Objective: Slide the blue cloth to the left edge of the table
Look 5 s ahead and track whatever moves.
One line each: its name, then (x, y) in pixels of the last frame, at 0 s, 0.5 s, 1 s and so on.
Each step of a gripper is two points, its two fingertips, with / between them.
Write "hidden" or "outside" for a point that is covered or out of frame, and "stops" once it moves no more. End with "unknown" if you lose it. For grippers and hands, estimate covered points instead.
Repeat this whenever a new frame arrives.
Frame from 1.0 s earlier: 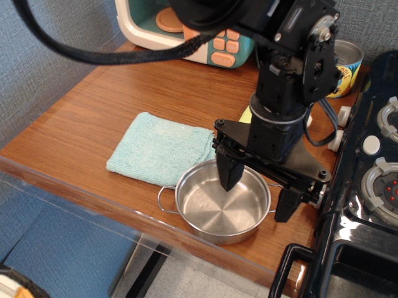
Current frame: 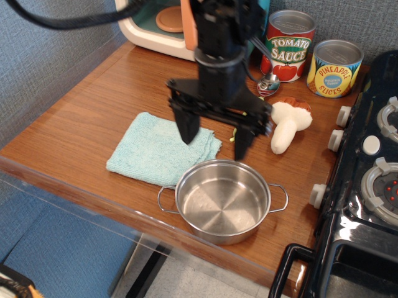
light blue folded cloth: (163, 151) (163, 151) (163, 151) (151, 148) (138, 145) (94, 139) (81, 134) (75, 147) stops
black robot gripper: (187, 143)/(239, 160) (140, 142)/(184, 155) (135, 158)/(175, 169) (122, 151)/(159, 164) (108, 145)/(144, 159) (65, 139)/(98, 154) (53, 135)/(85, 148) (44, 145)/(79, 154) (41, 131)/(80, 142) (44, 125)/(85, 139) (45, 124)/(86, 138)

